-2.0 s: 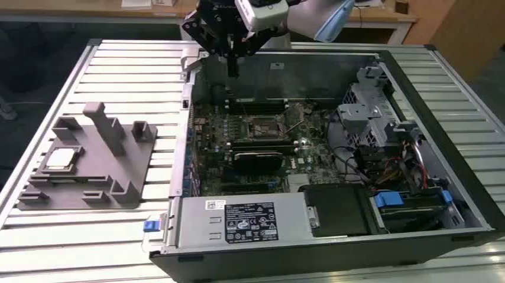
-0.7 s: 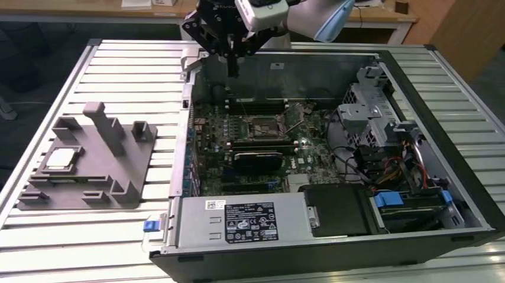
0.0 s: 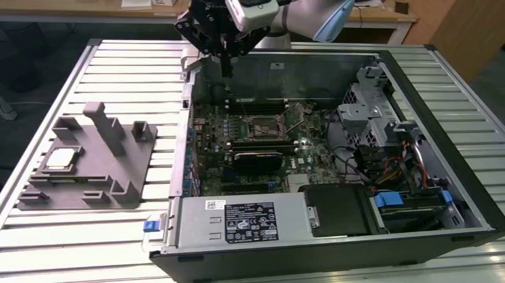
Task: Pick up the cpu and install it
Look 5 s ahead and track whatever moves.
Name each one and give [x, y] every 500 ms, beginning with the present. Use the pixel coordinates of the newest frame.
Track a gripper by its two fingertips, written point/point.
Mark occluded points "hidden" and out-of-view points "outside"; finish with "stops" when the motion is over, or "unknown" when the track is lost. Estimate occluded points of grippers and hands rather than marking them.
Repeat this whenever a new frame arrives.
gripper: [227, 74]/[226, 74] [222, 74]/[221, 74] [216, 74]/[216, 74] [211, 74]/[211, 74] [206, 73]/[206, 73] [202, 73]/[201, 73] [197, 73]/[196, 73] [191, 73]/[191, 73] [186, 73]/[185, 73] [180, 73]/[180, 73] [176, 73]/[176, 73]

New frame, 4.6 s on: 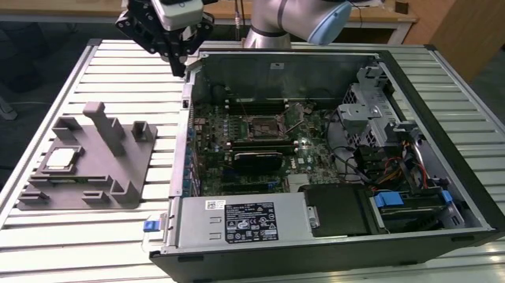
gripper: [180, 73]/[179, 73] [175, 74]/[175, 73] [170, 74]/[170, 74] [165, 74]/[165, 74] [159, 75]/[159, 75] [152, 76]/[152, 76] [145, 76]/[145, 76] [138, 77]/[138, 77] [131, 78]/[131, 78] [124, 79]/[124, 79] [117, 80]/[116, 80]

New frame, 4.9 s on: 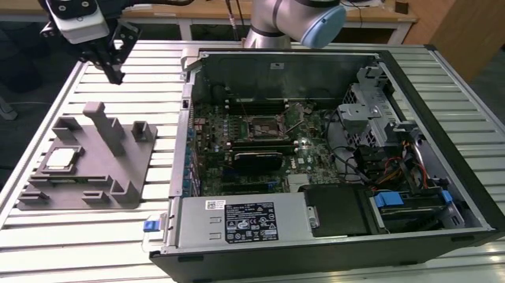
gripper: [118, 80]/[118, 80] [111, 81]/[111, 81] [104, 83]/[103, 83] [97, 84]/[97, 84] [92, 85]/[92, 85] [90, 87]/[89, 87] [87, 89]/[87, 89] [84, 91]/[83, 91] [80, 94]/[80, 94] [77, 96]/[77, 96] [73, 99]/[73, 99]

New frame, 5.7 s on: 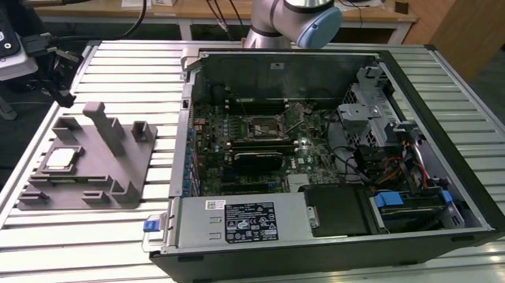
gripper: [69, 103]/[69, 103] [66, 106]/[66, 106] [64, 109]/[64, 109] [63, 112]/[62, 112] [62, 114]/[62, 114] [62, 114]/[62, 114] [62, 115]/[62, 115] [63, 116]/[62, 116] [64, 118]/[63, 118] [64, 121]/[64, 121] [63, 123]/[62, 123]

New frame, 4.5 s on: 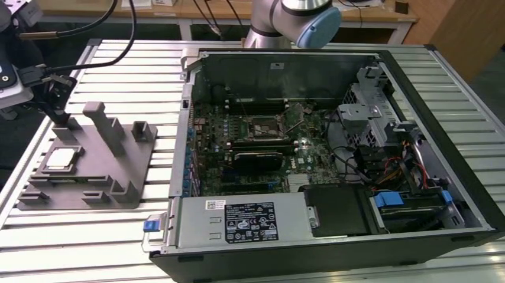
gripper: [64, 121]/[64, 121] [63, 123]/[62, 123] [61, 125]/[61, 125] [59, 127]/[59, 127] [58, 130]/[58, 130] [58, 133]/[57, 133] [58, 137]/[57, 137] [58, 140]/[57, 140] [57, 143]/[57, 143] [56, 145]/[56, 145] [56, 148]/[55, 148]

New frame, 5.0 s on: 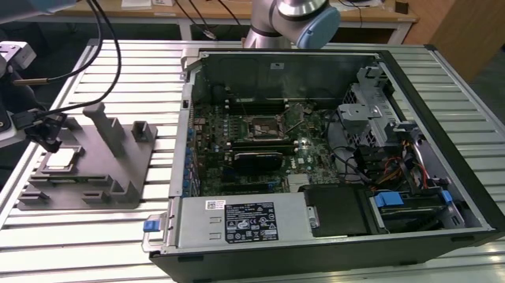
gripper: [56, 148]/[55, 148] [56, 151]/[55, 151] [56, 153]/[56, 153] [56, 154]/[56, 154] [57, 156]/[57, 156] [58, 156]/[57, 156] [59, 157]/[58, 157] [59, 157]/[58, 157] [61, 157]/[56, 157] [66, 157]/[51, 156] [70, 156]/[46, 156]

